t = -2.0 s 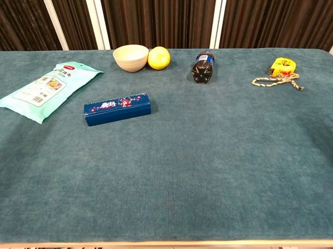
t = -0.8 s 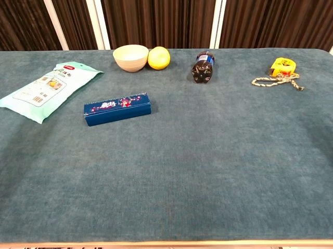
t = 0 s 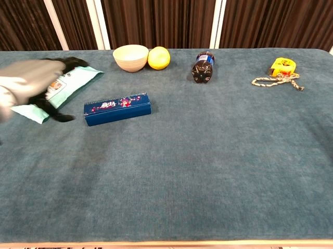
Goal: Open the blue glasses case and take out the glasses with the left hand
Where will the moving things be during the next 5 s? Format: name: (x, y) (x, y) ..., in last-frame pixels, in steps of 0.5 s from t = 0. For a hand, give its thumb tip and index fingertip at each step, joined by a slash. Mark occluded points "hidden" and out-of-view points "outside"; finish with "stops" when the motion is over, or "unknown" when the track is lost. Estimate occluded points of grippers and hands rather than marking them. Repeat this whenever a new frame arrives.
left robot hand: (74, 118)/(88, 64) (100, 120)/(114, 75) (96, 120)/(108, 76) (91, 118)/(104, 75) (88, 118)/(101, 75) (85, 116)/(100, 77) (94, 112)/(109, 79) (93, 112)/(107, 80) (93, 110)/(107, 82) (94, 108)/(109, 85) (97, 101)/(111, 81)

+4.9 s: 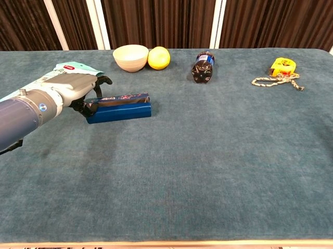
blue glasses case: (119, 108) (118, 103) (119, 104) (119, 104) (119, 105) (115, 109) (111, 119) (117, 136) (117, 136) (114, 137) (103, 141)
wire-frame glasses: hidden hidden hidden hidden hidden hidden (120, 118) (131, 126) (131, 126) (128, 126) (114, 128)
left robot hand: (97, 104)/(111, 84) (97, 89)/(108, 72) (95, 80)/(103, 57) (74, 100)/(90, 69) (78, 121)/(95, 97) (79, 132)/(92, 115) (97, 148)/(112, 129) (133, 144)/(157, 116) (120, 123)/(141, 98) (106, 126)/(122, 107) (83, 126)/(96, 110)

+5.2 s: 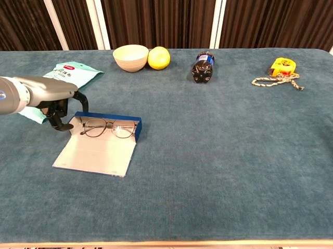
blue glasses case: (99, 143) (99, 143) (99, 143) (99, 143) (98, 142) (97, 133) (94, 120) (91, 117) (94, 119) stops
wire-frame glasses: (109, 128) (109, 128) (109, 129) (108, 129) (108, 128) (105, 119) (98, 111) (88, 128) (84, 140) stops
left robot hand: (73, 126)/(86, 112) (91, 115)/(100, 102) (102, 119)/(109, 112) (104, 120)/(109, 114) (104, 120)/(108, 114) (102, 110)/(105, 104) (95, 97)/(99, 90) (91, 95)/(94, 87) (92, 99)/(97, 84) (82, 117)/(88, 104) (80, 132)/(84, 125)

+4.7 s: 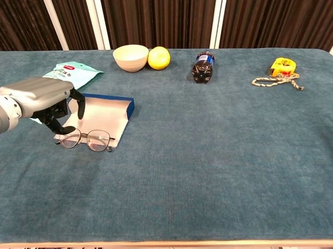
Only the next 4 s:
wire-frame glasses: (85, 140) (85, 140) (85, 140) (85, 140) (84, 139) (120, 139) (149, 139) (161, 139) (161, 140)
left robot hand: (75, 128)/(80, 119) (84, 135)/(86, 130) (87, 135)/(86, 132) (86, 135)/(85, 133) (86, 135)/(85, 134) (120, 135)/(119, 133) (148, 136)/(149, 131) (144, 128)/(150, 114) (120, 113)/(130, 94)

